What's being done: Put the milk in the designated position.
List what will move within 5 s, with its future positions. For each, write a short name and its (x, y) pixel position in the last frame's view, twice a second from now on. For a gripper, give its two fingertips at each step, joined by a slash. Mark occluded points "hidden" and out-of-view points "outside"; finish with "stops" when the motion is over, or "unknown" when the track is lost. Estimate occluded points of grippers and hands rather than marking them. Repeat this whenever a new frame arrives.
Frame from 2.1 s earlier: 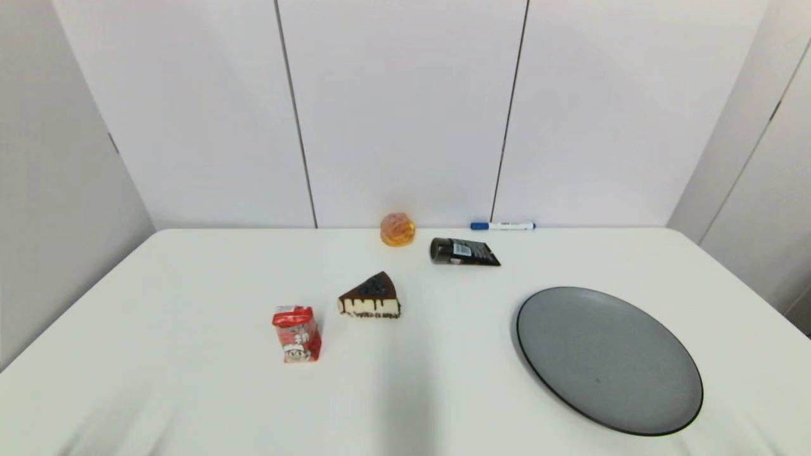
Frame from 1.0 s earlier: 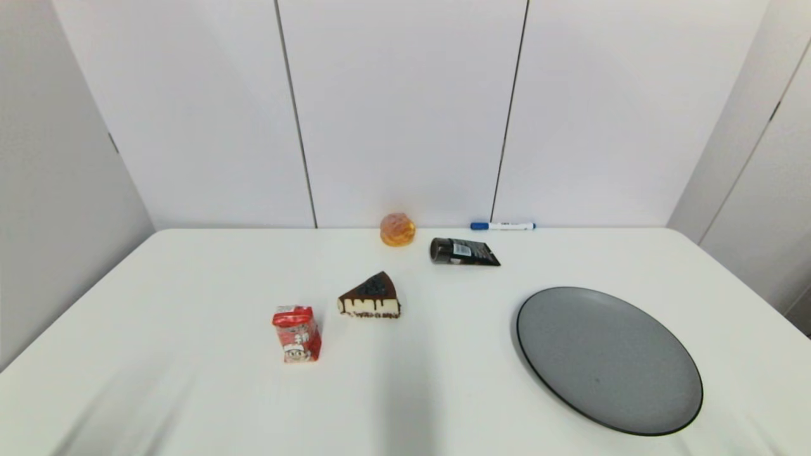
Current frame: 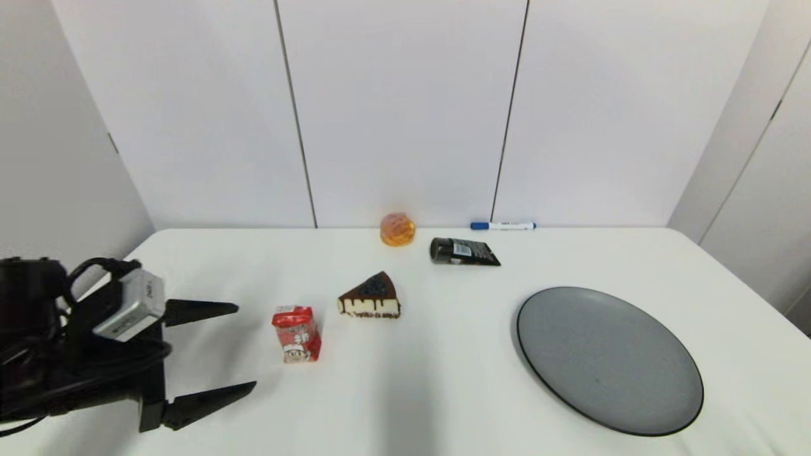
small red milk carton: (298, 334) (298, 334) (298, 333) (298, 331) (300, 326) (302, 316) (319, 305) (367, 290) (426, 286) (477, 299) (488, 314)
robot's left gripper: (228, 312)/(251, 379) (285, 307)/(289, 367) (298, 312)/(301, 366) (305, 313)/(307, 367) (306, 321)/(307, 356) (308, 328)/(308, 340) (304, 308)/(305, 320) (346, 284)/(348, 296) (421, 297)/(424, 310) (475, 304)/(480, 316) (479, 325)/(485, 336)

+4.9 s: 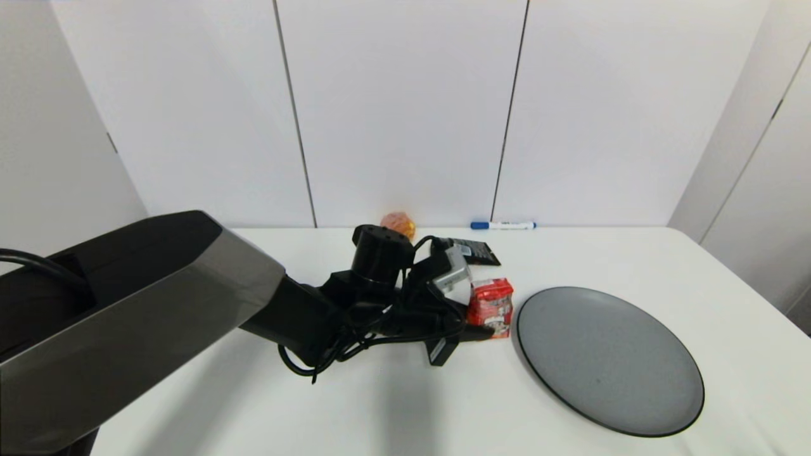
small red milk carton: (489, 309) (485, 326) stops
robot's left gripper: (481, 318)/(486, 330) (474, 335)/(480, 349) (468, 320)/(486, 358) (447, 308)/(476, 357) (290, 292)/(342, 345) (16, 328)/(114, 354) outside/(82, 452) outside outside stops

